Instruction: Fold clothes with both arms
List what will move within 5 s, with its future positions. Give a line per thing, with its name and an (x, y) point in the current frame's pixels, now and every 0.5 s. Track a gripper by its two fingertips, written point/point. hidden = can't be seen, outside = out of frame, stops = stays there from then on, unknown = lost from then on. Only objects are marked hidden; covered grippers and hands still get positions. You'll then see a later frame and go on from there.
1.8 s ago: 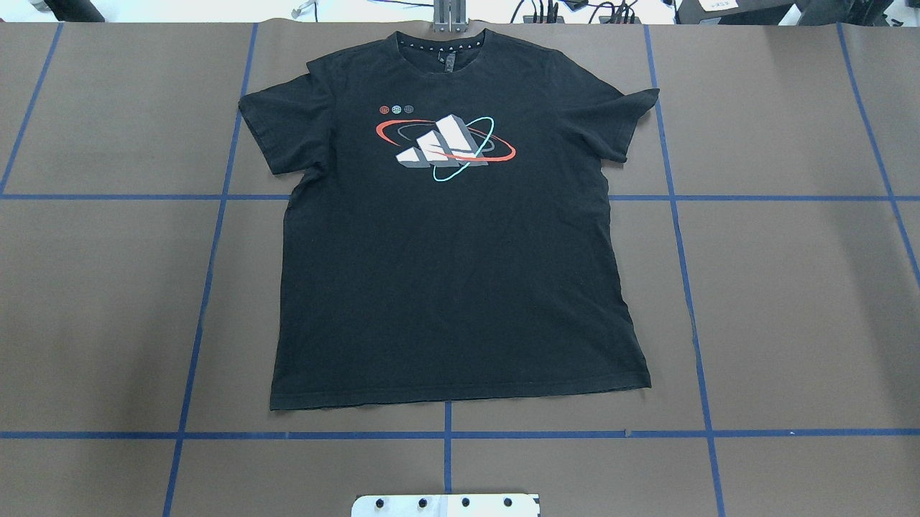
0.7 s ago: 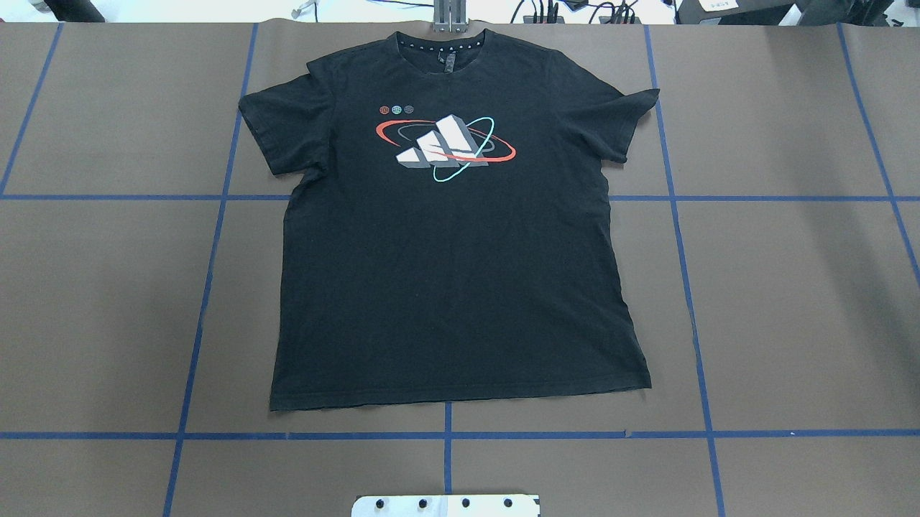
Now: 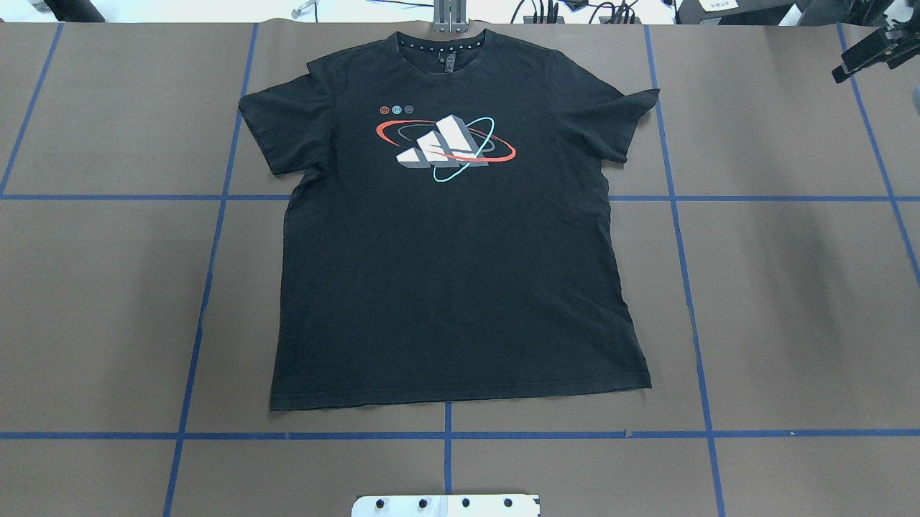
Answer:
robot's left gripper: outside outside/(19, 56) (48, 20)/(92, 34) (69, 11)/(112, 21) (81, 11)/(124, 21) (85, 12)/(127, 22) (84, 12)/(126, 21) (84, 12)/(126, 22) (86, 9)/(129, 18) stops
robot's right gripper: (837, 78)/(886, 65) (751, 80)/(795, 70) (676, 75)/(720, 66) (642, 77)/(684, 74) (634, 97)/(675, 95) (636, 101)/(661, 99) (643, 95)/(643, 95) (642, 83)/(642, 83) (631, 65)/(653, 71) (635, 73)/(662, 82) (636, 84)/(662, 93)

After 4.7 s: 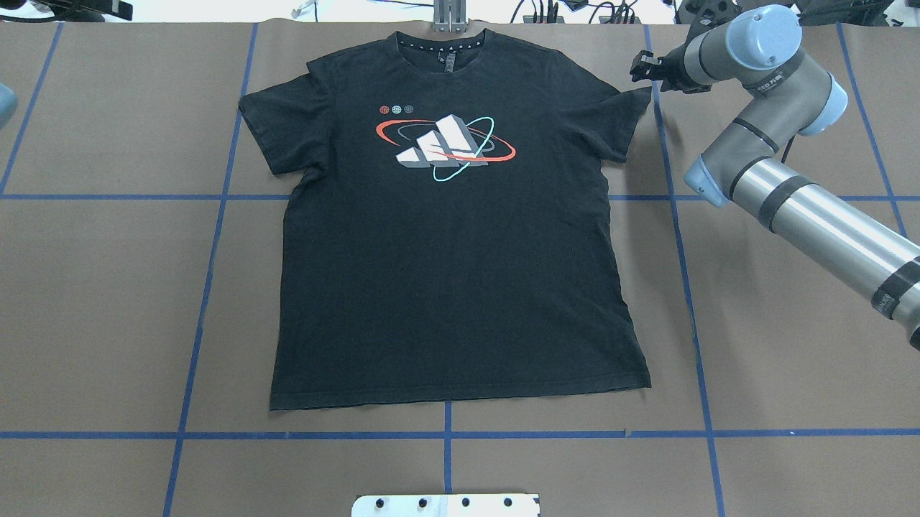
robot's right gripper: (635, 78)/(662, 87) (635, 85)/(662, 94) (630, 85)/(657, 94) (627, 89)/(654, 98) (631, 92)/(656, 100) (639, 90)/(640, 90) (614, 67)/(614, 68) (571, 79)/(571, 80) (523, 79)/(524, 79) (510, 69)/(511, 69) (507, 65)/(509, 66)

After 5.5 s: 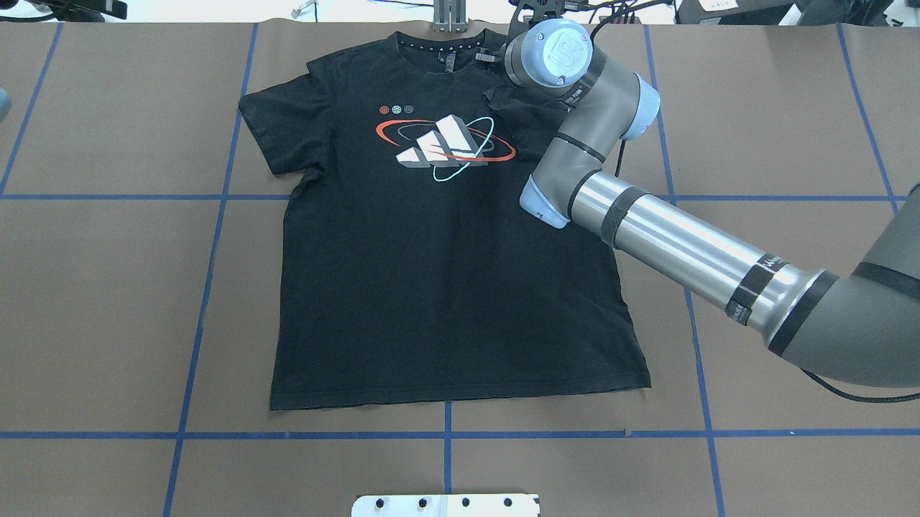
robot's left gripper: (83, 5)/(125, 13) (119, 22)/(161, 23) (193, 56)/(236, 50) (222, 85)/(263, 76) (223, 96)/(262, 89) (227, 96)/(262, 90) (230, 97)/(260, 92) stops
robot's right gripper: (479, 65)/(516, 73) (467, 40)/(513, 57) (503, 10)/(551, 33) (534, 20)/(582, 46) stops

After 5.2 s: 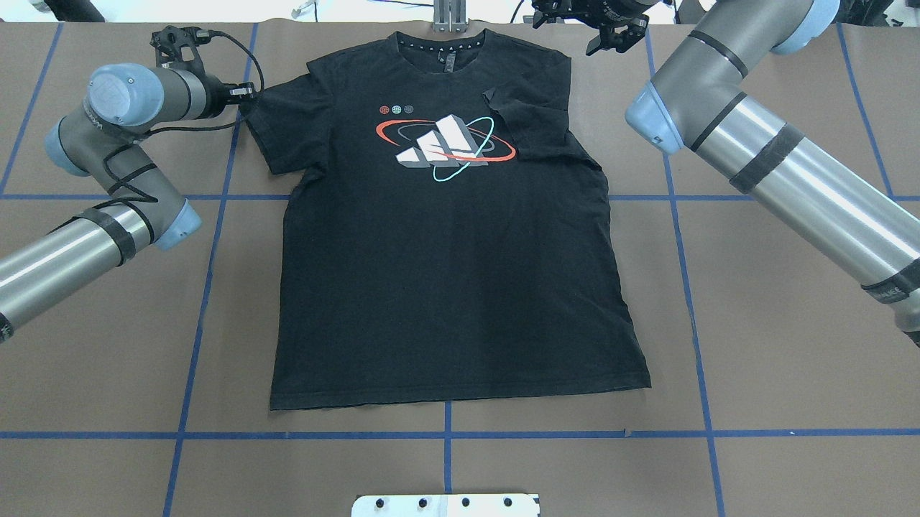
robot's left gripper: (238, 97)/(256, 95) (240, 99)/(257, 97) (239, 99)/(256, 97) (241, 99)/(255, 98) (249, 98)/(250, 98) (266, 83)/(266, 83) (305, 84)/(306, 84) (379, 108)/(380, 108) (403, 103)/(403, 103) (393, 81)/(393, 81) (398, 67)/(398, 67)
robot's right gripper: (537, 25)/(586, 49) (537, 23)/(586, 48) (538, 24)/(586, 48) (537, 24)/(586, 48) (537, 22)/(586, 47) (537, 22)/(585, 47) (538, 23)/(586, 48) (540, 22)/(588, 47) (548, 17)/(596, 41) (554, 18)/(602, 42) (560, 25)/(608, 47)

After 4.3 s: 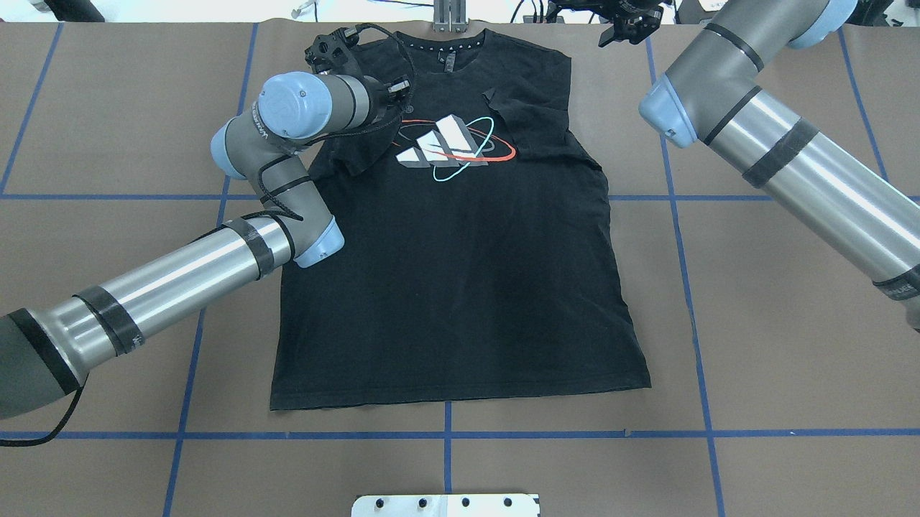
robot's left gripper: (399, 93)/(399, 93) (395, 71)/(395, 71) (398, 65)/(398, 65) (386, 70)/(420, 50) (387, 81)/(427, 57) (340, 127)/(387, 103) (282, 168)/(335, 148) (249, 193)/(305, 177) (239, 237)/(291, 219) (252, 281)/(301, 261) (249, 284)/(297, 265)
robot's right gripper: (551, 16)/(600, 41) (558, 22)/(606, 45) (561, 25)/(609, 48) (562, 26)/(610, 48) (574, 34)/(622, 59) (617, 80)/(668, 107) (648, 132)/(702, 158) (667, 168)/(721, 192) (657, 211)/(711, 233) (636, 275)/(691, 289) (614, 327)/(668, 333)

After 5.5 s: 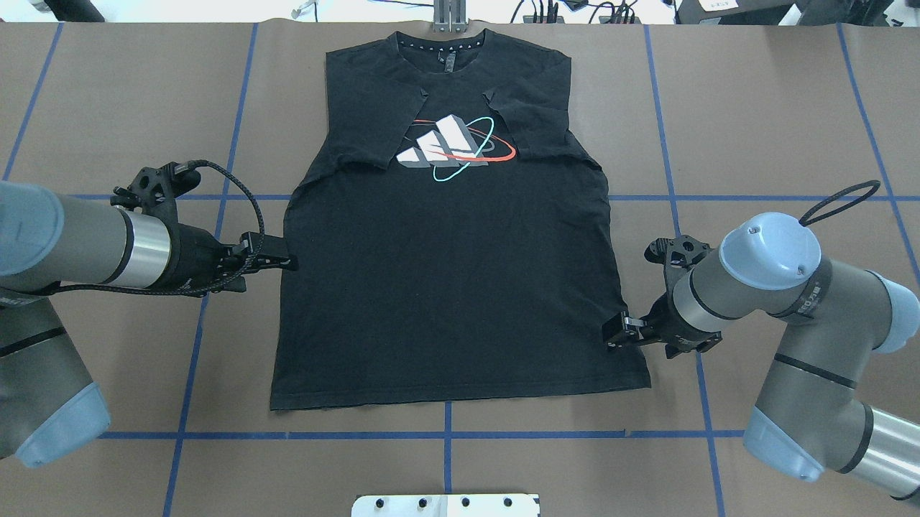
robot's left gripper: (248, 283)/(296, 264) (248, 282)/(296, 263) (247, 280)/(295, 261) (248, 280)/(296, 261) (248, 280)/(296, 261) (247, 280)/(296, 261) (244, 282)/(292, 263) (239, 312)/(288, 295) (251, 364)/(301, 347) (256, 389)/(307, 373) (263, 401)/(309, 388)
robot's right gripper: (611, 347)/(664, 352) (606, 360)/(660, 363) (608, 367)/(652, 370) (616, 368)/(648, 371) (623, 370)/(649, 372) (633, 371)/(634, 371) (623, 366)/(625, 366) (620, 357)/(621, 357) stops

